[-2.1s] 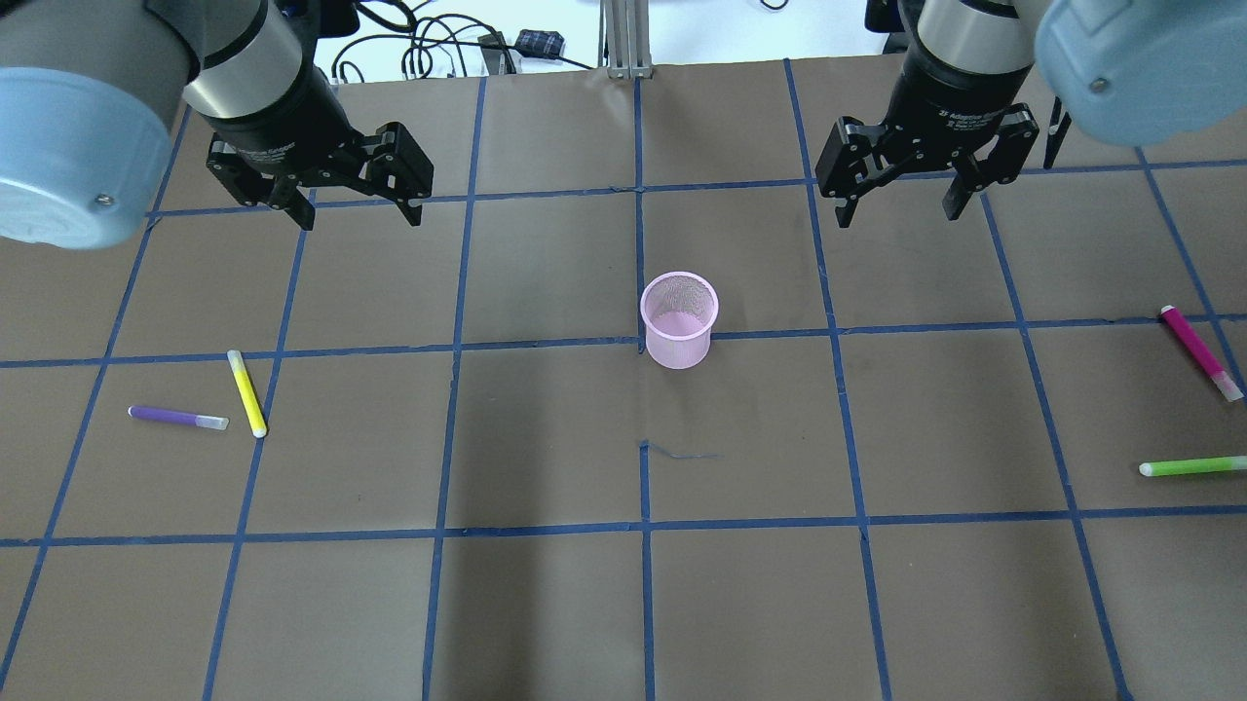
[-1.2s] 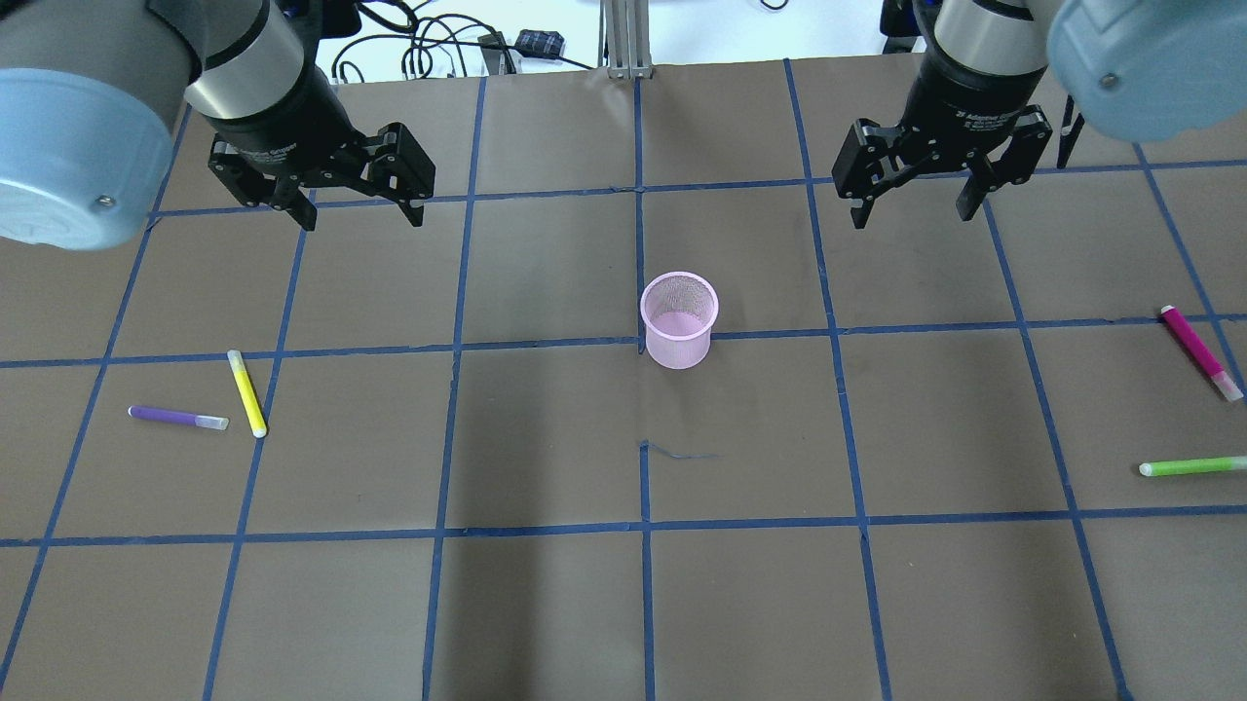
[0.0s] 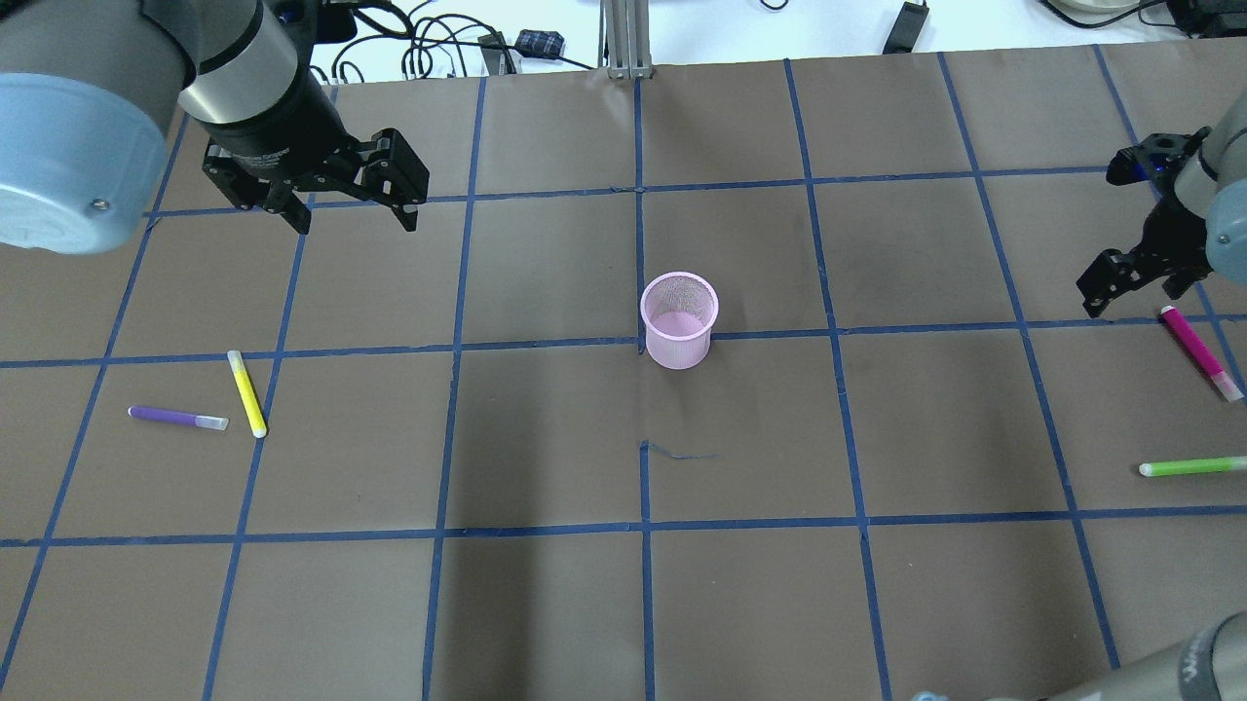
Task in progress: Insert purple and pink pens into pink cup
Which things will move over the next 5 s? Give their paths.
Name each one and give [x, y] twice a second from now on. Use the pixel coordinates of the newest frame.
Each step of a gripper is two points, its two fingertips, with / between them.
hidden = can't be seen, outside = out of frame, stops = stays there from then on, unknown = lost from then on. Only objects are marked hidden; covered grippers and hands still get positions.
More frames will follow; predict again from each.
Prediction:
pink pen: [1200, 352] [1200, 352] [1200, 352] [1200, 352] [1188, 331] [1169, 299] [1114, 263] [882, 220] [710, 213] [655, 228] [659, 262]
purple pen: [177, 417] [177, 417] [177, 417] [177, 417] [177, 417] [177, 417] [178, 416] [181, 408] [169, 379] [166, 325] [210, 269]
robot's left gripper: [312, 225]/[409, 222] [209, 236]/[294, 252] [94, 309]/[148, 340] [108, 366]/[128, 417] [141, 374]/[136, 437] [164, 366]/[156, 427] [171, 382]/[165, 433] [174, 401]/[172, 416] [153, 389]/[153, 396] [136, 324]/[136, 330] [197, 263]/[197, 268]
robot's right gripper: [1088, 309]/[1164, 294] [1153, 314]/[1218, 289] [1163, 326]/[1221, 303] [1160, 330]/[1206, 313] [1172, 328]/[1188, 322] [1175, 313]/[1187, 309] [1091, 231]/[1102, 226] [861, 188]/[872, 183] [661, 174]/[675, 169] [630, 192]/[644, 187] [637, 230]/[651, 225]

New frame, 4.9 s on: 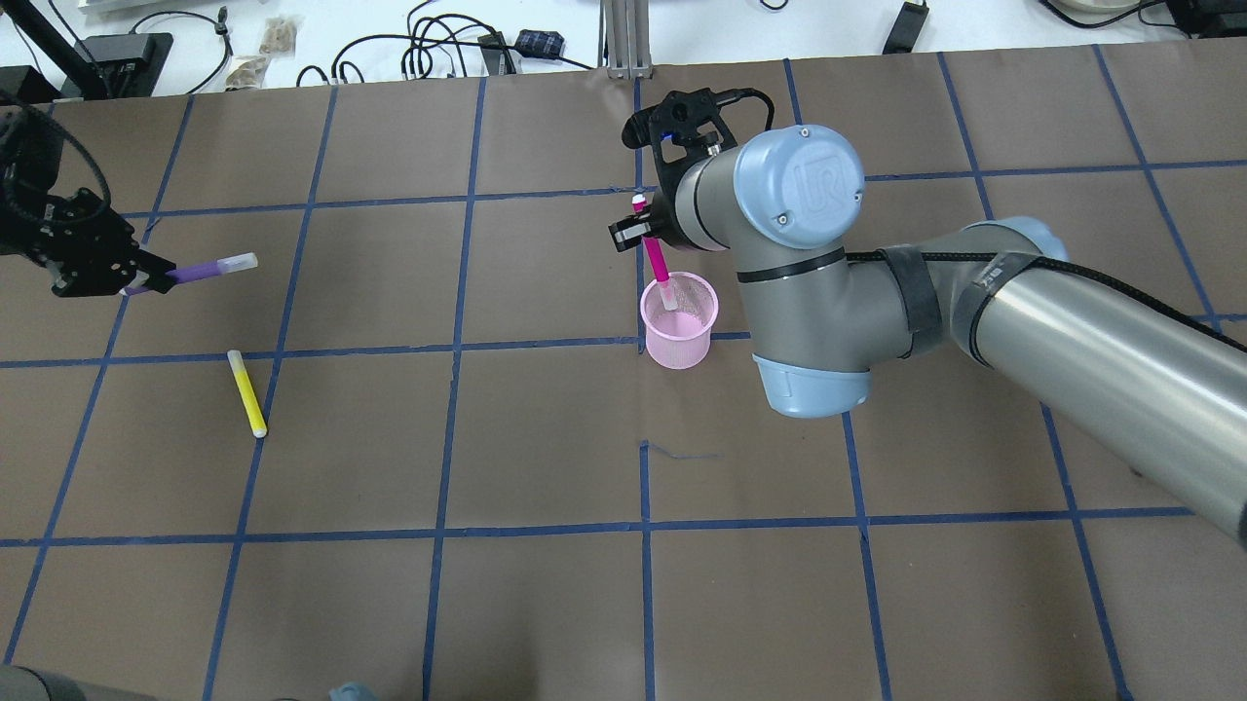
pink pen: [655, 253] [670, 284] [684, 313] [687, 312] [688, 312] [688, 312] [688, 312] hidden hidden hidden [680, 308]
purple pen: [189, 275] [260, 256] [333, 238] [435, 241] [537, 264] hidden hidden hidden hidden hidden [674, 329]
robot's left gripper: [174, 277]/[174, 283] [241, 247]/[242, 252] [320, 244]/[323, 248] [413, 243]/[417, 247] [529, 267]/[533, 272] [599, 286]/[603, 292] [634, 300]/[637, 307] [641, 317]/[644, 324] [645, 324]/[648, 331] [643, 299]/[660, 339] [618, 242]/[651, 312]
robot's right gripper: [635, 221]/[649, 216] [645, 243]/[658, 238] [654, 236]/[692, 226] [705, 211]/[776, 202] [794, 199]/[871, 201] [864, 182]/[958, 182] [880, 193]/[976, 188] [891, 198]/[986, 193] [890, 204]/[984, 199] stops

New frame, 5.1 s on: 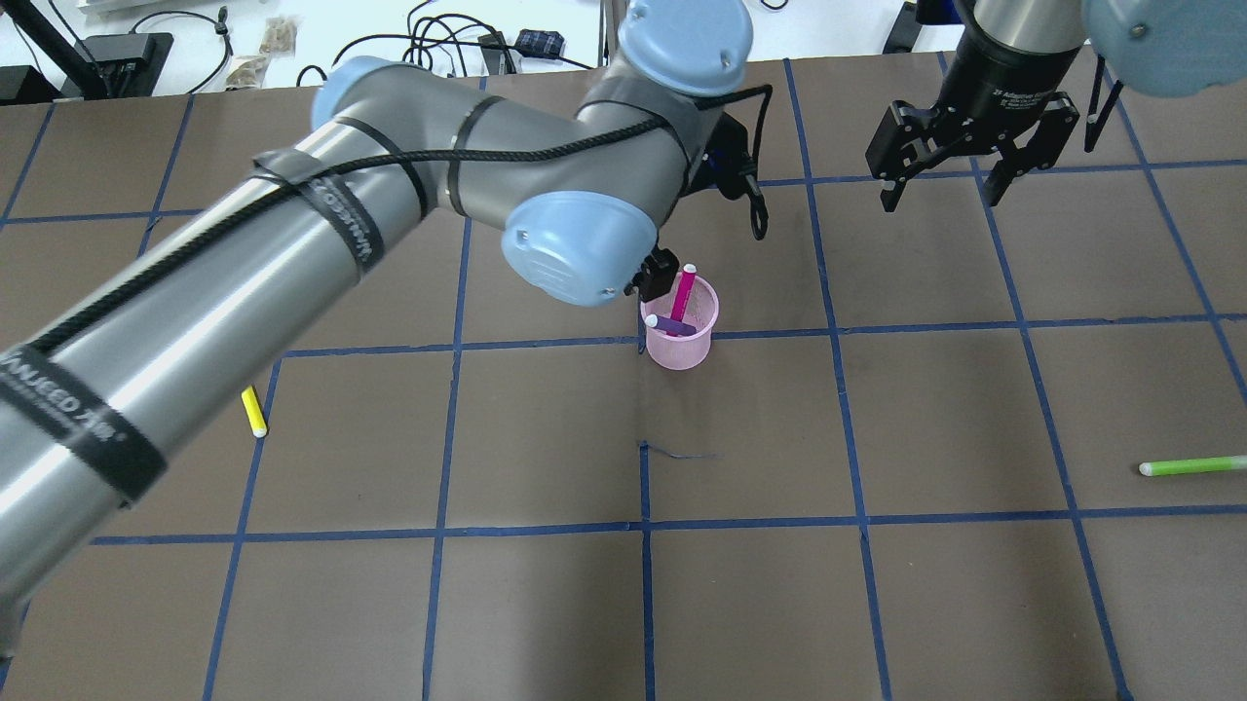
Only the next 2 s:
robot's left gripper: [594, 219]/[632, 290] [438, 144]/[499, 213] [323, 201]/[414, 230] [285, 244]/[383, 241] [284, 233]/[380, 223]
robot's right gripper: [889, 206]/[983, 201] [878, 196]/[976, 196] [853, 203]/[955, 201] [870, 202]/[977, 196] [861, 186]/[968, 181]

